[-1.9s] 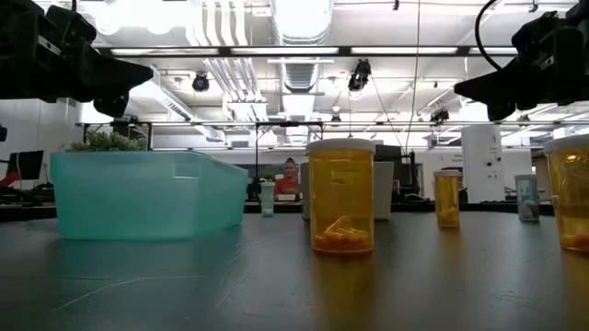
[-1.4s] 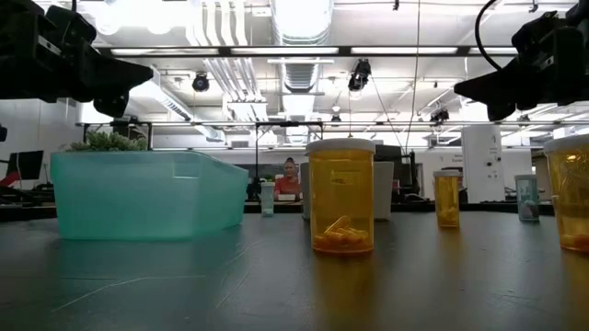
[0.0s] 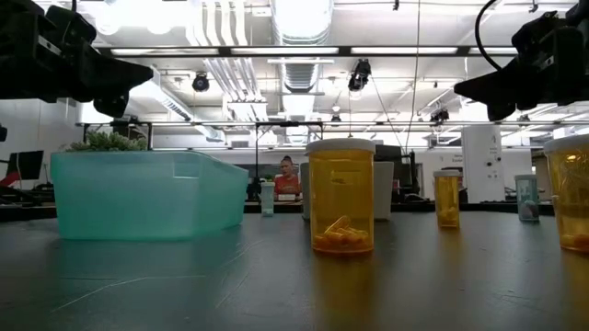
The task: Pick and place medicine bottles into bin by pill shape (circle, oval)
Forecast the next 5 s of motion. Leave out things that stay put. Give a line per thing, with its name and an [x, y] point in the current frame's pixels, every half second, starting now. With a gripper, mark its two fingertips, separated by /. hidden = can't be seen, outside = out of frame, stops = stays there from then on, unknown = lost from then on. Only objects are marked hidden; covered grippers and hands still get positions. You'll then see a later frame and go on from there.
left gripper: [153, 73]/[120, 117] [152, 57]/[118, 119] [140, 16]/[118, 94] [151, 0]/[126, 48] [198, 0]/[165, 36] [248, 37]/[199, 56] [277, 98]/[218, 93] [267, 131]/[224, 115] [261, 131]/[231, 115] [274, 140]/[248, 126] [275, 160]/[253, 149]
right gripper: [454, 88]/[492, 120] [455, 88]/[499, 137] [453, 82]/[499, 138] [470, 16]/[501, 75] [479, 0]/[506, 57] [480, 0]/[507, 57] [478, 0]/[507, 59] [477, 3]/[508, 61] [475, 7]/[509, 62] stops

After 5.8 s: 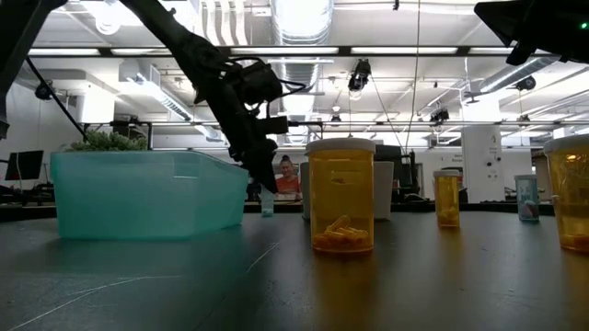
small teal pill bottle: [267, 200] [269, 152] [263, 106] [227, 83] [190, 124] hidden hidden hidden hidden hidden hidden
left gripper: [275, 192]/[260, 185] [275, 143]/[262, 137] [268, 94]/[256, 91] [235, 67]/[219, 67] [202, 109]/[185, 106] [200, 169]/[185, 165] [209, 171]/[190, 165] [211, 171]/[189, 164] [216, 156]/[187, 148] [209, 126]/[186, 121] [209, 104]/[185, 95]

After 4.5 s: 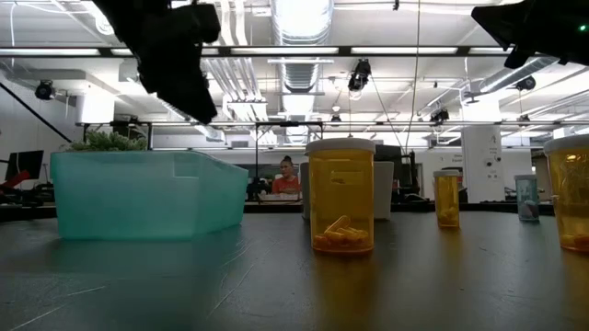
left gripper: [209, 124]/[186, 120] [209, 104]/[185, 95] [209, 104]/[185, 95] [235, 68]/[202, 69] [271, 3]/[208, 15] [258, 15]/[194, 32] [253, 20]/[190, 37] [252, 20]/[189, 38] [251, 21]/[188, 38] [248, 21]/[185, 37] [242, 21]/[178, 36]
right gripper: [471, 13]/[506, 67] [469, 16]/[505, 69] [469, 16]/[505, 69] [472, 12]/[501, 75] [466, 24]/[497, 90] [447, 71]/[504, 110] [460, 110]/[486, 105] [460, 124]/[479, 115] [442, 120]/[457, 117] [419, 110]/[432, 113] [399, 98]/[416, 102]

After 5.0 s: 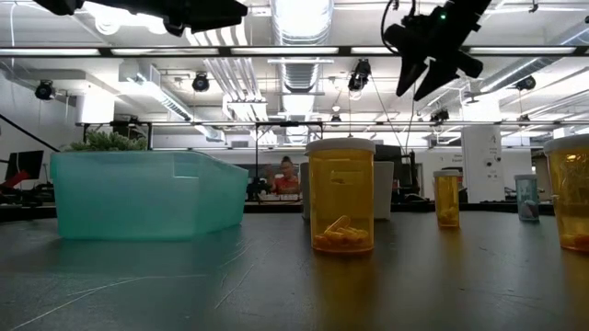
left gripper: [242, 21]/[179, 36] [239, 25]/[177, 39] [226, 23]/[165, 39] stops
right gripper: [399, 96]/[415, 100] [405, 126]/[424, 128] [421, 145]/[445, 145] [424, 159]/[448, 159] [425, 168]/[450, 169] [425, 177]/[452, 178] [424, 182]/[450, 183] [421, 183]/[448, 184] [424, 184]/[450, 185] [427, 186]/[449, 187] [431, 188]/[445, 188]

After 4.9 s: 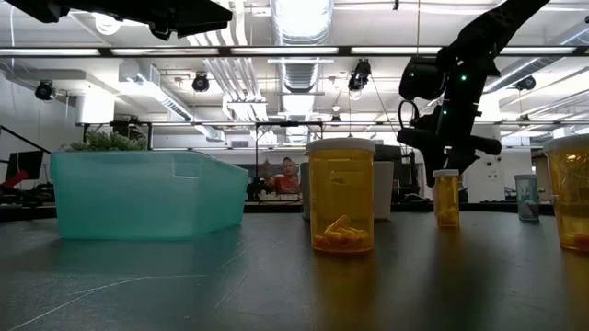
small pink pill bottle: [440, 199] [440, 199] [439, 182] [435, 155] [418, 116] [408, 87] [407, 65] [413, 48] [429, 36] [445, 24] [356, 6]
left gripper: [228, 26]/[167, 40] [228, 26]/[167, 40] [229, 23]/[169, 42] [229, 15]/[170, 47] [234, 4]/[175, 42] [230, 11]/[162, 40] [217, 30]/[135, 45] [212, 34]/[122, 45] [219, 17]/[131, 35] [225, 0]/[139, 26] [229, 0]/[142, 17]
right gripper: [431, 188]/[445, 188] [432, 188]/[445, 188] [431, 172]/[444, 172] [428, 143]/[441, 143] [415, 101]/[428, 104] [408, 69]/[423, 76] [408, 44]/[426, 55] [409, 25]/[434, 39] [413, 17]/[449, 31] [417, 9]/[465, 23] [356, 2]/[392, 4]

